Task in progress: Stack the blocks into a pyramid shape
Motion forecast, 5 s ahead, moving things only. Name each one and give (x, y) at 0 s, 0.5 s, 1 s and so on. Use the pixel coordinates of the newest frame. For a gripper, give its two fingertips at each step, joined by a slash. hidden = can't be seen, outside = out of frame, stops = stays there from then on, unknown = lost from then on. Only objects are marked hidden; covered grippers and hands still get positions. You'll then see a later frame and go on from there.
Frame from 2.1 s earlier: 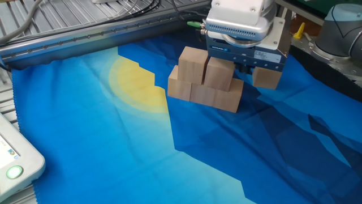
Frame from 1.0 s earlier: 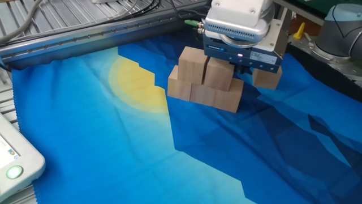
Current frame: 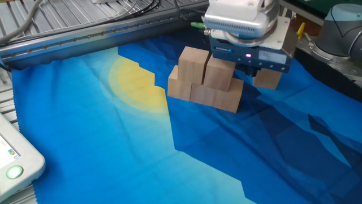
robot gripper: (248, 75)/(253, 76) (228, 62)/(233, 63) (173, 41)/(178, 41) (150, 41)/(155, 41) (152, 50)/(157, 50) (160, 57)/(165, 57) (167, 57)/(173, 57) (172, 55)/(177, 55) (173, 55)/(178, 55) (175, 55)/(179, 55) (177, 55)/(181, 55)

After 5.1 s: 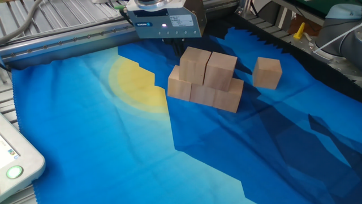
robot gripper: (177, 56)/(182, 56) (175, 55)/(180, 55) (170, 56)/(175, 56) (173, 64)/(178, 64) (182, 73)/(187, 73) (192, 76)/(197, 76) (197, 75)/(202, 75) (198, 74)/(203, 74) (199, 73)/(204, 73) (203, 74)/(208, 74) (214, 75)/(220, 75)

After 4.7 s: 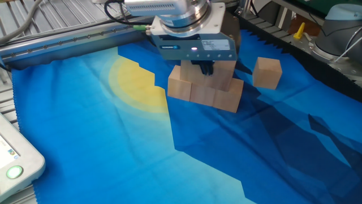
robot gripper: (205, 74)/(210, 74) (221, 76)/(226, 76) (228, 81)/(233, 81) (226, 91)/(232, 92) (224, 98)/(230, 99) (222, 99)/(227, 100) (227, 84)/(233, 86) (226, 61)/(232, 62) (209, 60)/(215, 62) (193, 67)/(200, 69) (189, 92)/(197, 94)

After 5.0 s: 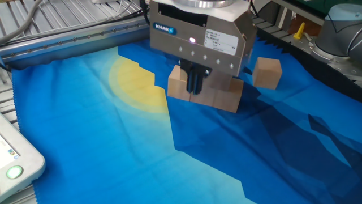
robot gripper: (189, 92)/(197, 94) (189, 100)/(197, 102) (210, 89)/(217, 91) (225, 77)/(231, 79) (235, 74)/(241, 75) (236, 69)/(243, 70) (238, 57)/(244, 58) (236, 57)/(242, 59) (241, 59)/(247, 60) (249, 51)/(255, 52) (248, 47)/(253, 48)

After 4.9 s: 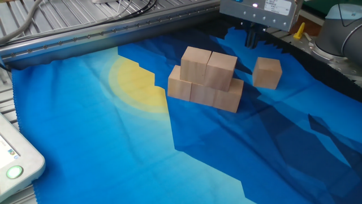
robot gripper: (248, 47)/(253, 48) (248, 47)/(253, 48) (255, 40)/(261, 41) (275, 50)/(280, 51) (274, 60)/(279, 61) (273, 61)/(278, 62) (271, 60)/(276, 60) (277, 60)/(282, 61) (280, 58)/(285, 59) (273, 57)/(278, 58) (274, 57)/(279, 58)

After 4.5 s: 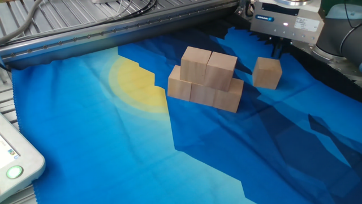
robot gripper: (273, 57)/(278, 58) (274, 57)/(279, 58) (275, 56)/(280, 57) (276, 56)/(281, 57) (279, 56)/(284, 57) (280, 56)/(285, 56) (281, 56)/(286, 56) (278, 53)/(283, 54) (275, 50)/(280, 52) (273, 46)/(278, 48) (269, 38)/(274, 39)

